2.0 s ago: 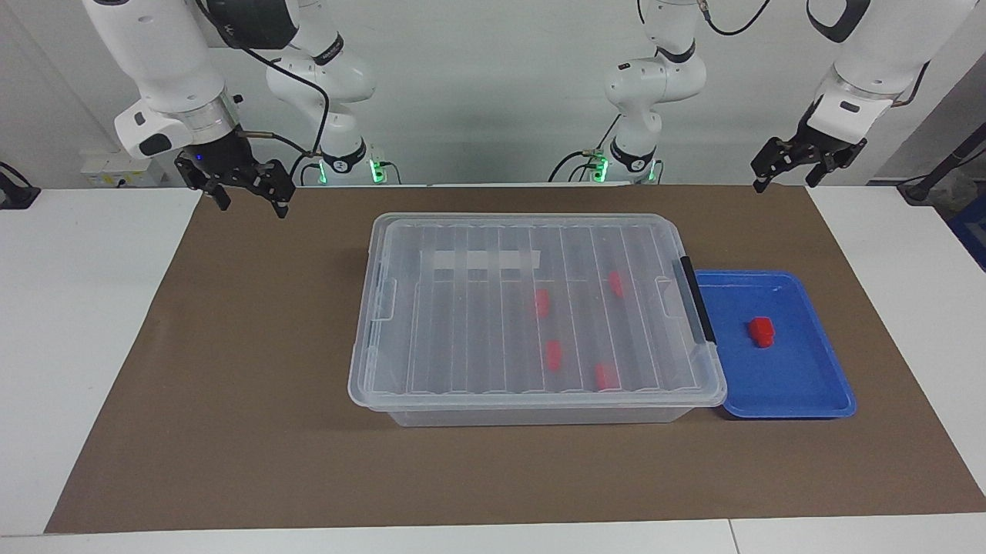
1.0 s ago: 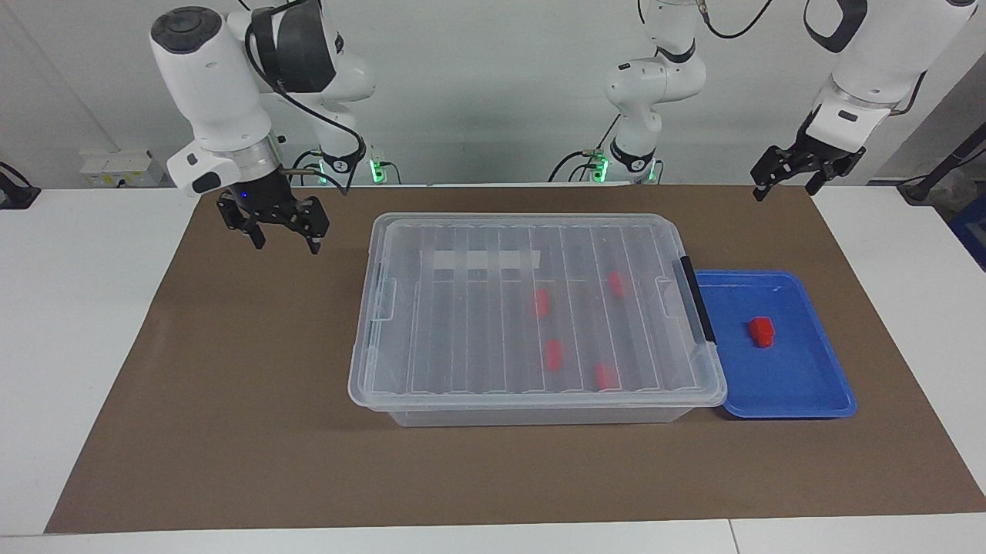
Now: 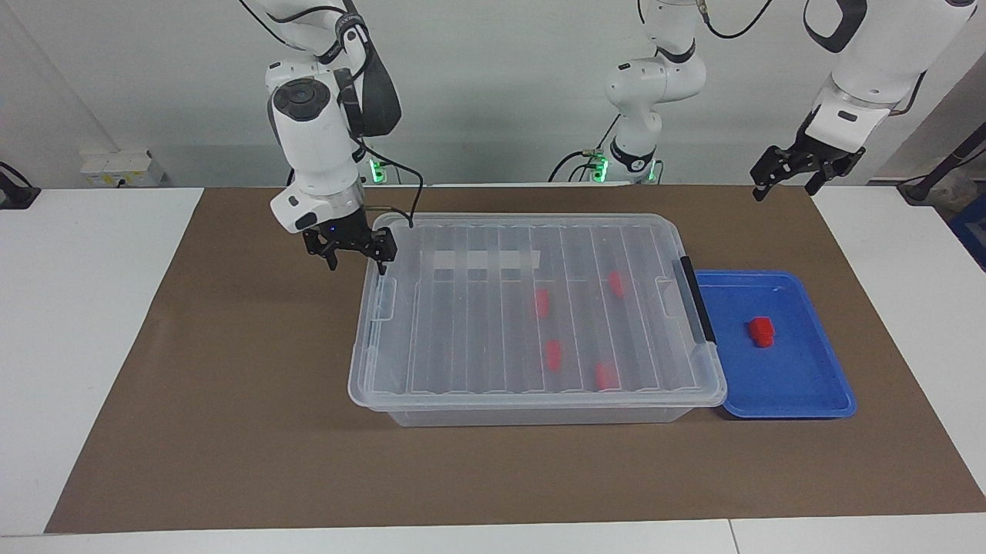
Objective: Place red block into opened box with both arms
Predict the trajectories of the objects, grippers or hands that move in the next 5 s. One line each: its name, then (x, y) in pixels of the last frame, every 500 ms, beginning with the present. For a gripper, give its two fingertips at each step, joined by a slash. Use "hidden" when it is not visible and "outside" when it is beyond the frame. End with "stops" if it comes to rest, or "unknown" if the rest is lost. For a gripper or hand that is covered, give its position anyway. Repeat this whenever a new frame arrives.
clear plastic lid: (532, 306) (517, 306) (464, 306) (420, 305) (402, 305) stops
red block: (761, 331) (761, 331) (761, 331) (761, 331) (761, 331) (761, 331) (761, 331) (761, 331) (760, 330) (775, 309) (731, 287)
robot's left gripper: (761, 196)/(810, 190) (761, 196)/(810, 190) (761, 196)/(810, 190) (763, 198)/(811, 192) (761, 252)/(806, 245) (753, 312)/(794, 305) (747, 333)/(785, 326) (747, 340)/(779, 334) (752, 338)/(765, 335) (771, 319)/(784, 316) (743, 294)/(751, 284)
robot's right gripper: (336, 267)/(381, 271) (319, 266)/(364, 270) (266, 270)/(314, 269) (225, 272)/(274, 267) (210, 272)/(260, 265) (207, 272)/(257, 265) (201, 271)/(252, 265) (197, 270)/(248, 265) (235, 245)/(287, 249) (227, 217)/(280, 226) (217, 210)/(269, 220)

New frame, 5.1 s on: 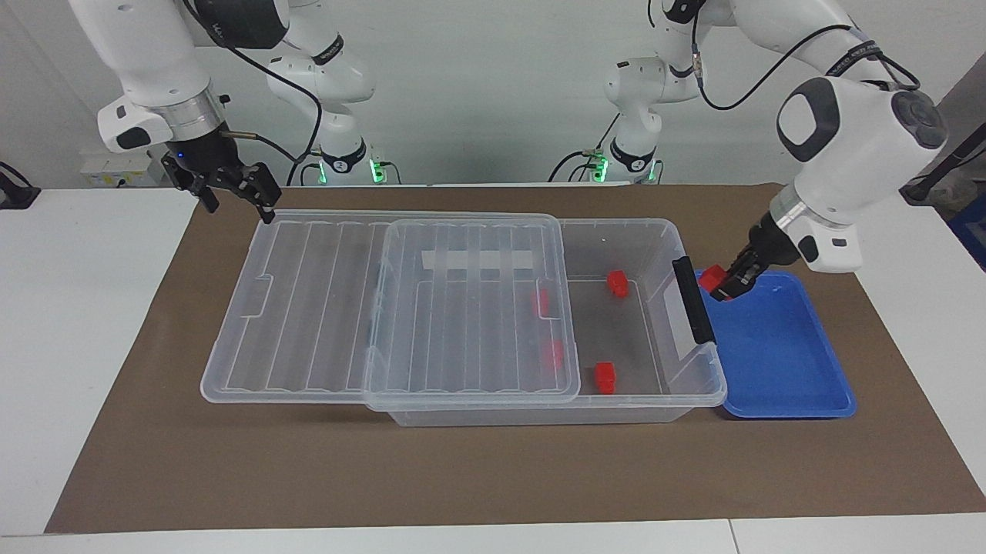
clear plastic lid: (396, 305) (396, 305) (396, 305) (396, 305) (396, 305) (396, 305) (396, 305) (429, 305) (480, 305) (517, 305) (527, 305)
red block: (716, 282) (651, 292) (616, 302) (606, 321) (595, 326) stops
robot's left gripper: (719, 296)/(725, 284) (651, 305)/(660, 294) (617, 309)/(629, 302) (601, 330)/(614, 326) (588, 336)/(602, 332) (580, 334)/(616, 323) (622, 292)/(663, 275) (727, 218)/(777, 209) (738, 205)/(788, 198) stops
robot's right gripper: (216, 209)/(268, 219) (214, 210)/(265, 221) (215, 210)/(266, 221) (225, 227)/(255, 234) (227, 255)/(227, 256) (213, 281)/(214, 282) (214, 301)/(214, 301) (251, 308)/(252, 308) (309, 306)/(309, 306) (350, 304)/(350, 304) (359, 304)/(359, 304)

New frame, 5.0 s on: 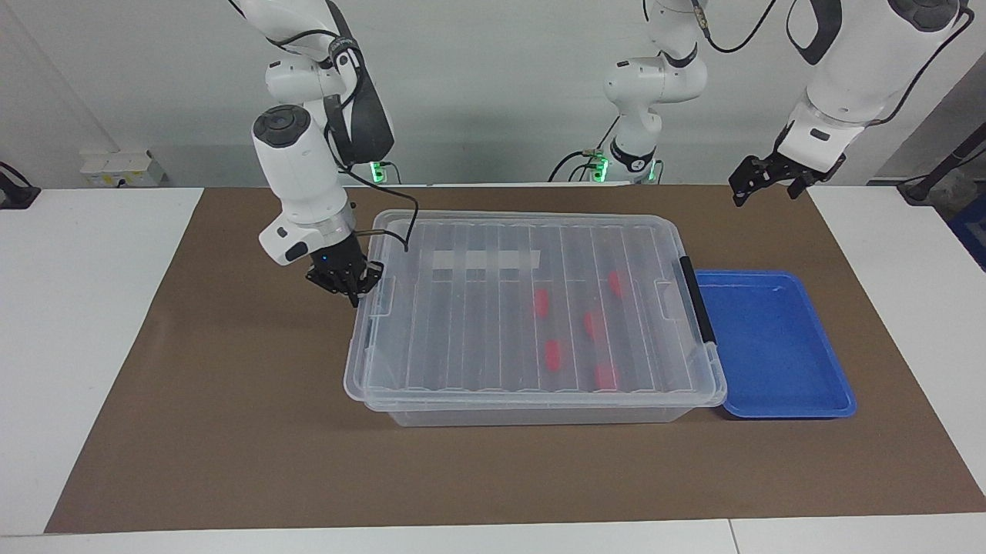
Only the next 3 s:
robot's right gripper: (358, 304)/(359, 304) (365, 304)/(365, 304) (308, 293)/(328, 295) (239, 252)/(287, 260) (218, 215)/(270, 226) (220, 201)/(273, 209) (223, 202)/(276, 210)

